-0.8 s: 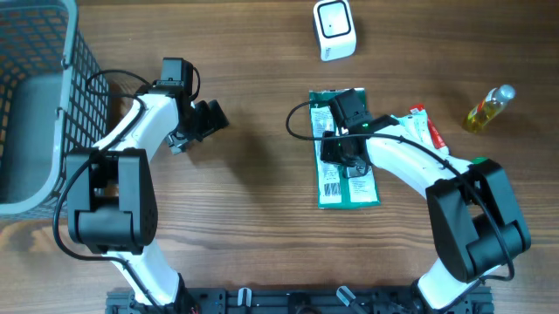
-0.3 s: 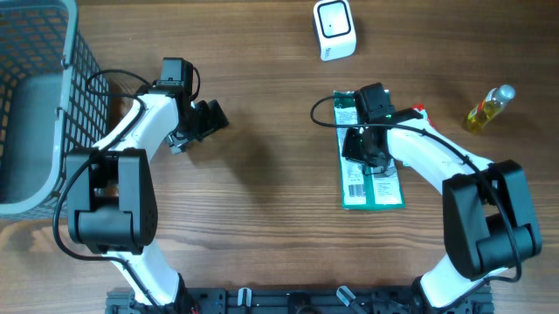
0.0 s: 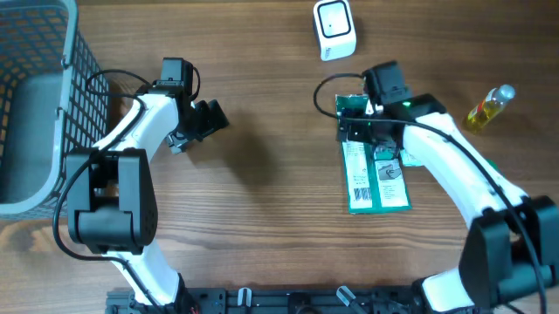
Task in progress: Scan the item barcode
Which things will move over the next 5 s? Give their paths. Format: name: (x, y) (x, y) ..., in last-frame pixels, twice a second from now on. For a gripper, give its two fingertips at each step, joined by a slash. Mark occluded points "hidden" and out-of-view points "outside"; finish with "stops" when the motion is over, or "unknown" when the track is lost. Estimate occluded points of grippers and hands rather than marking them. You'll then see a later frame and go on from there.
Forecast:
robot's left gripper: (189, 143)/(223, 126) (189, 143)/(223, 126) (189, 143)/(223, 126) (189, 143)/(223, 126) (189, 143)/(223, 126) (189, 143)/(223, 126) (189, 143)/(223, 126) (189, 143)/(223, 126) (189, 143)/(223, 126) (191, 141)/(225, 125) (131, 102)/(177, 89)
robot's right gripper: (341, 130)/(379, 137) (340, 128)/(380, 134) (340, 128)/(380, 134) (340, 128)/(380, 134) (365, 101)/(412, 106) (457, 163)/(508, 175) (449, 152)/(508, 149) (404, 160)/(451, 157) (399, 163)/(447, 157) stops

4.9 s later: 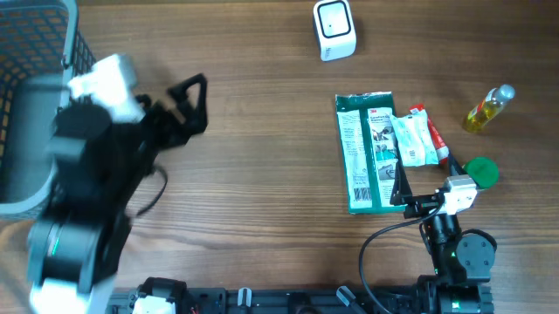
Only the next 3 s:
robot's left gripper: (149, 89)/(194, 73) (117, 168)/(158, 158) (115, 152)/(154, 151) (152, 163)/(198, 167) stops

